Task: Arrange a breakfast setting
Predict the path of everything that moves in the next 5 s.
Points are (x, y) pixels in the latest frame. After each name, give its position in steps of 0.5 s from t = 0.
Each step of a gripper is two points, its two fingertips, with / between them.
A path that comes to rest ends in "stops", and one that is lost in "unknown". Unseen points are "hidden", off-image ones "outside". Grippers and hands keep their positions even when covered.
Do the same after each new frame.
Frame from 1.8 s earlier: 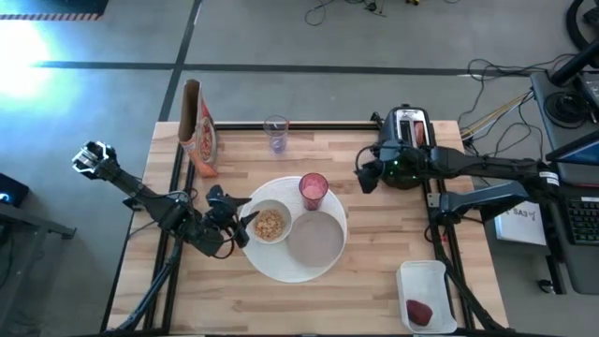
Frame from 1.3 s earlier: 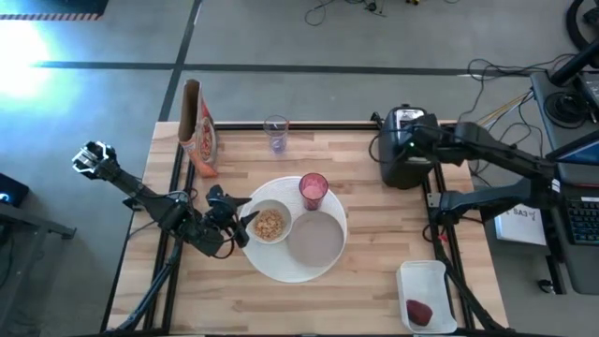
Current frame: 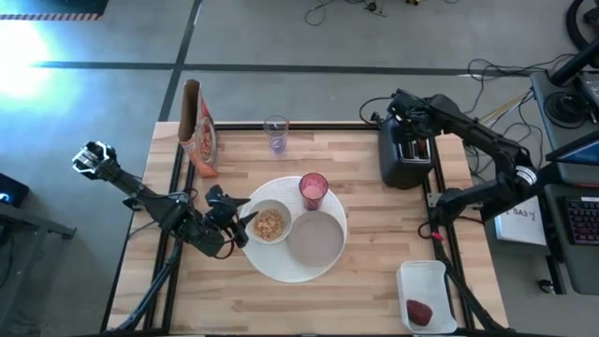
toasted bagel half: (419, 141) (419, 141) (420, 141) (423, 134) (395, 154) (359, 183) (334, 207) (327, 225) (321, 236) (317, 242) (315, 238)
robot's right gripper: (413, 133)/(423, 131) (413, 133)/(418, 132) (413, 132)/(416, 132) (419, 122)/(422, 122) (399, 137)/(402, 136) (365, 161)/(367, 159) (334, 209)/(336, 207) (330, 222)/(331, 221) (319, 236)/(320, 235) (316, 238)/(317, 237) (314, 235)/(317, 232)

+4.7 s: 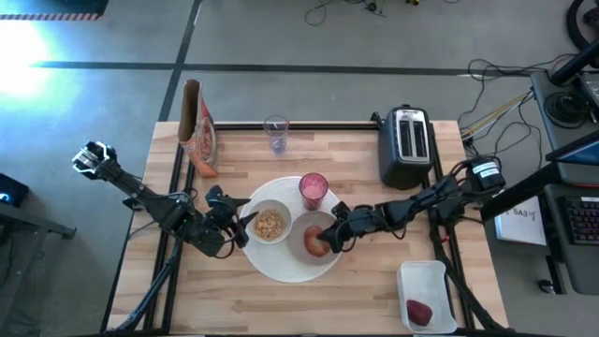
robot's left gripper: (251, 201)/(258, 211) (251, 201)/(258, 211) (251, 201)/(258, 211) (251, 201)/(258, 211) (252, 201)/(259, 212) (258, 195)/(262, 208) (264, 200)/(265, 214) (264, 201)/(266, 214) (264, 199)/(266, 213) (262, 198)/(264, 211) (262, 194)/(265, 207)
robot's right gripper: (315, 237)/(317, 236) (316, 232)/(318, 227) (332, 221)/(336, 217) (334, 218)/(337, 213) (335, 209)/(338, 204) (333, 207)/(336, 201) (336, 204)/(340, 198) (348, 207)/(352, 201) (369, 240)/(376, 236) (390, 273)/(398, 268) (415, 309)/(424, 298)

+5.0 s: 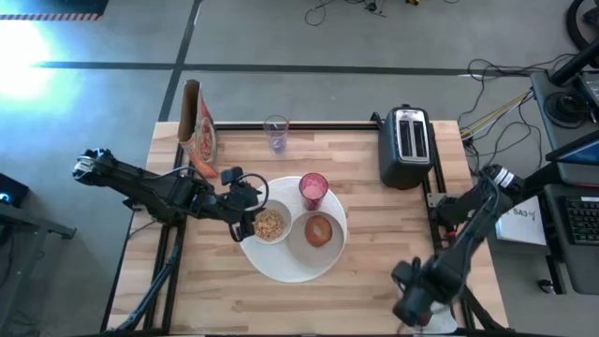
red apple: (418, 313) hidden hidden hidden hidden hidden hidden (387, 284) (341, 237) (303, 198) (286, 182)
robot's left gripper: (262, 194)/(265, 207) (266, 193)/(269, 206) (266, 193)/(269, 206) (266, 193)/(270, 206) (266, 193)/(270, 206) (267, 193)/(270, 206) (267, 193)/(270, 206) (267, 193)/(270, 206) (268, 192)/(272, 205) (266, 177)/(272, 189) (264, 174)/(271, 186)
robot's right gripper: (415, 309)/(424, 298) (424, 324)/(430, 310) (422, 328)/(426, 312) (416, 324)/(420, 309) (420, 320)/(423, 308) (421, 320)/(423, 313) (428, 321)/(430, 315) (394, 289)/(396, 282) (354, 245)/(357, 238) (304, 201)/(308, 194) (284, 187)/(289, 182)

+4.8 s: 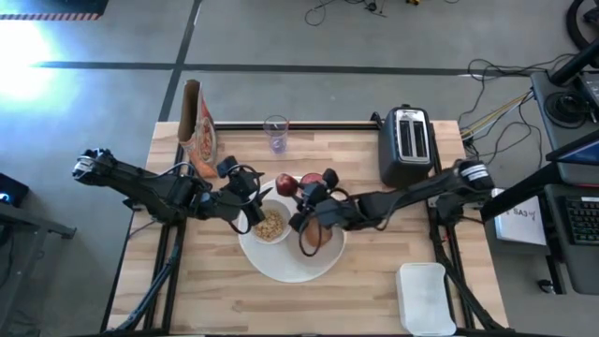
red apple: (286, 184) (285, 179) (282, 179) (283, 177) (289, 171) (292, 170) (294, 170) (292, 171) (288, 173) (287, 174) (286, 179)
robot's right gripper: (291, 190)/(296, 184) (288, 183)/(294, 179) (282, 187)/(287, 182) (289, 177)/(290, 170) (293, 166)/(291, 160) (291, 166)/(288, 161) (302, 165)/(297, 160) (301, 167)/(296, 163) (296, 168)/(291, 164) stops

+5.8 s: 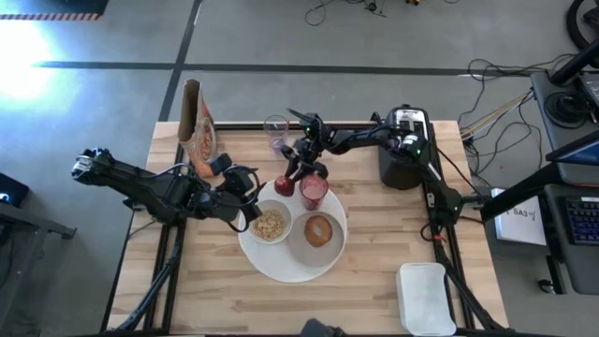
red apple: (285, 186) (283, 189) (281, 188) (283, 186) (282, 187) (280, 189) (274, 191) (267, 193) (262, 194) stops
robot's right gripper: (291, 181)/(286, 178) (289, 185)/(285, 181) (286, 183)/(283, 180) (287, 180)/(284, 177) (289, 182)/(286, 179) (289, 182)/(286, 178) (290, 182)/(286, 178) (293, 172)/(289, 168) (300, 161)/(296, 157) (302, 154)/(303, 149) (299, 154)/(302, 148)

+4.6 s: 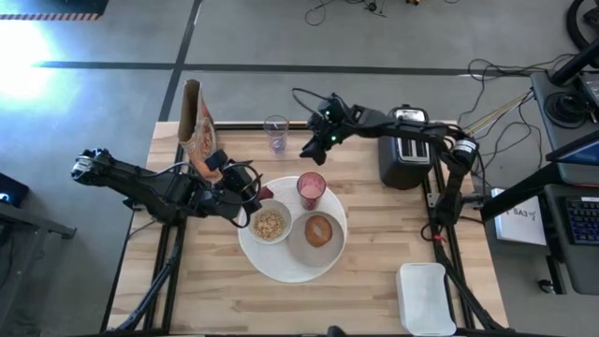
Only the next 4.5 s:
robot's right gripper: (300, 154)/(302, 149) (299, 154)/(302, 148) (295, 151)/(298, 145) (292, 131)/(297, 126) (291, 131)/(296, 121) (288, 133)/(294, 124) (286, 127)/(293, 118) (283, 129)/(290, 120) (283, 126)/(289, 117) (285, 122)/(289, 117)

